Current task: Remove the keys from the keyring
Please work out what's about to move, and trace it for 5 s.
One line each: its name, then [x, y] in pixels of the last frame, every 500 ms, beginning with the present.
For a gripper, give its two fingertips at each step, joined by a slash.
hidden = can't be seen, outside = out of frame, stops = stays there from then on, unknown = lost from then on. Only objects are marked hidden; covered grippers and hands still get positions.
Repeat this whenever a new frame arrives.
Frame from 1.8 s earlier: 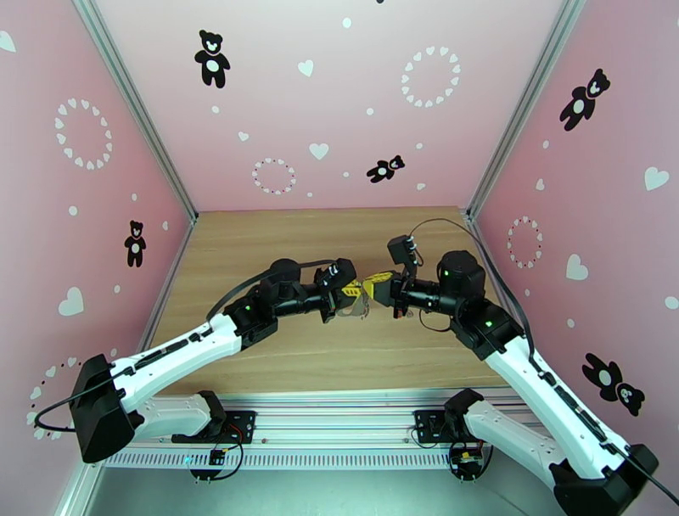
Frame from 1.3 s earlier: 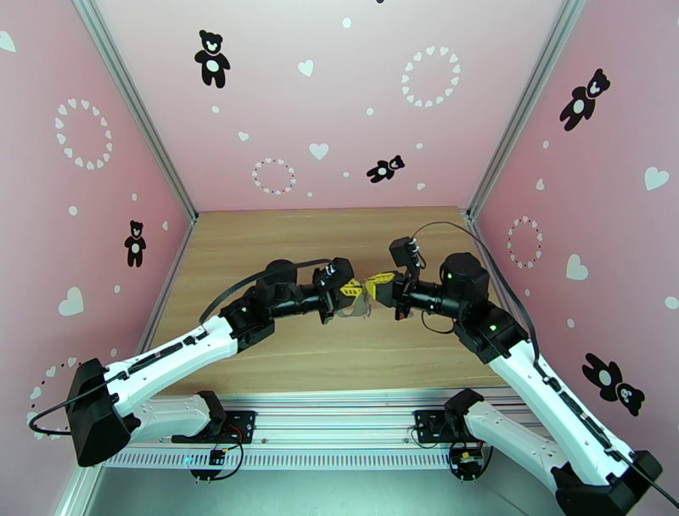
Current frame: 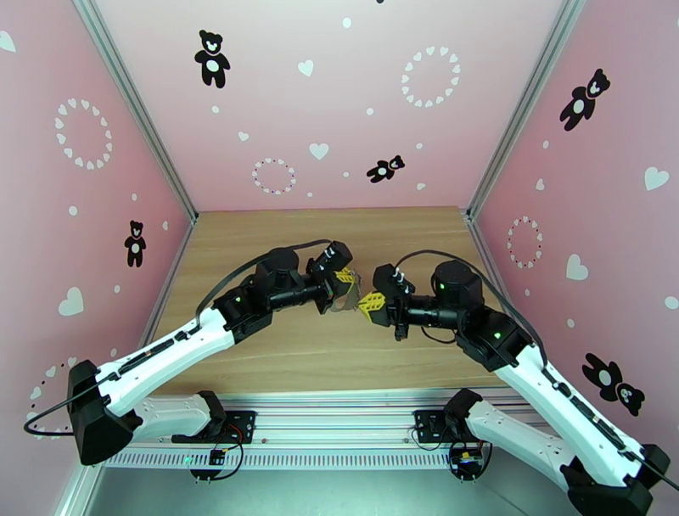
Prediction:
right gripper: [358, 306]/[359, 303] [358, 289]/[360, 283] [356, 275]/[360, 267] [355, 275]/[358, 268] [356, 276]/[358, 271] [356, 277]/[358, 274] [360, 280]/[362, 278] stops

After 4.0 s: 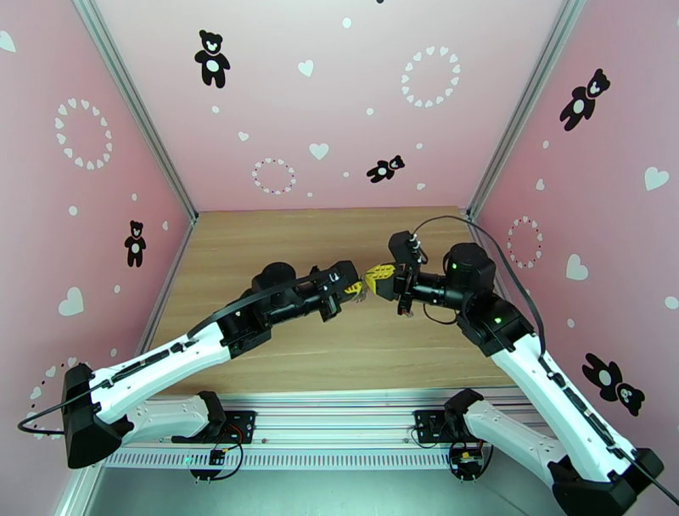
gray metal key holder with rings: [348, 289] [350, 291] [352, 292] [353, 294] [348, 278] [347, 271] [349, 269] [349, 270] [350, 276] [352, 287] [357, 288]
small silver key: [363, 292] [363, 290] [364, 288] [364, 286] [360, 274] [360, 265] [361, 262] [361, 264] [361, 268] [359, 273] [360, 265]
left gripper: [363, 287]/[361, 283] [364, 286]/[362, 283] [364, 285]/[363, 282] [365, 285]/[364, 281] [358, 275]/[356, 272] [356, 271]/[354, 268] [358, 271]/[356, 267] [360, 271]/[358, 268] [360, 272]/[359, 269] [360, 274]/[359, 271] [365, 281]/[354, 264]
right gripper: [364, 278]/[364, 275] [364, 280]/[364, 277] [363, 282]/[364, 279] [363, 283]/[364, 280] [367, 285]/[368, 281] [360, 276]/[365, 266] [355, 268]/[360, 255] [358, 266]/[360, 259] [359, 267]/[360, 263] [356, 270]/[358, 267] [358, 263]/[359, 260]

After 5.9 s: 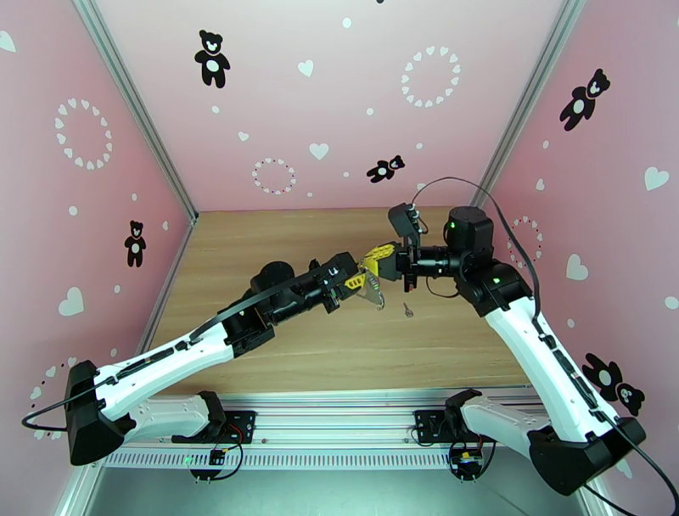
gray metal key holder with rings: [368, 288] [365, 284] [361, 280] [360, 284] [361, 293] [362, 306] [361, 309] [360, 307] [360, 307] [361, 307] [363, 296]
small silver key: [363, 265] [364, 266] [366, 267] [368, 269] [370, 273] [369, 279] stops
left gripper: [365, 276]/[360, 267] [364, 273]/[360, 267] [363, 270]/[361, 267] [361, 270]/[361, 268] [360, 277]/[357, 267] [362, 286]/[357, 266] [367, 294]/[363, 274] [369, 297]/[366, 279] [370, 295]/[368, 279] [371, 294]/[370, 279] [370, 289]/[369, 283]
right gripper: [362, 263]/[363, 260] [363, 265]/[364, 262] [364, 266]/[365, 263] [366, 270]/[366, 267] [367, 273]/[368, 270] [366, 279]/[367, 276] stops

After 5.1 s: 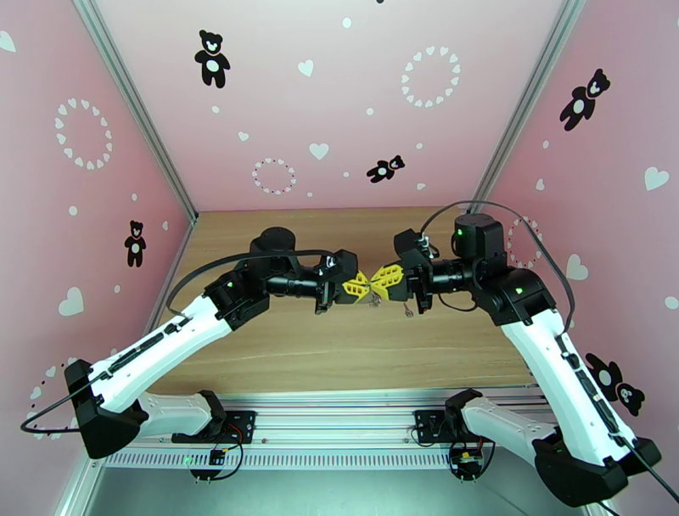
gray metal key holder with rings: [364, 294] [360, 292] [358, 295] [357, 299] [357, 303] [365, 308] [370, 312] [374, 314] [368, 309] [366, 303] [360, 292]

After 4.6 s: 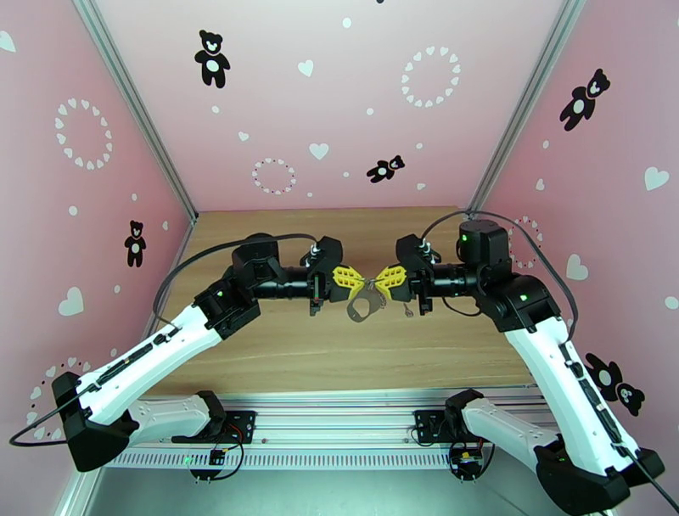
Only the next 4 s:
gray metal key holder with rings: [366, 303] [359, 290] [359, 300] [355, 304] [328, 292] [339, 296] [338, 303] [336, 311] [334, 316]
small silver key: [375, 280] [372, 280] [375, 315] [378, 388] [380, 394] stops
left gripper: [365, 282]/[365, 280] [364, 275]/[365, 271] [364, 273]/[365, 269] [354, 276]/[354, 273] [330, 277]/[330, 274] [336, 288]/[334, 283] [302, 291]/[285, 293] [268, 294]/[236, 302] [241, 296]/[197, 309]
right gripper: [373, 282]/[375, 279] [370, 281]/[371, 278] [372, 283]/[373, 271] [379, 282]/[385, 264] [385, 297]/[399, 288] [381, 311]/[395, 303] [395, 303]/[409, 298] [410, 295]/[424, 293] [421, 289]/[436, 289]

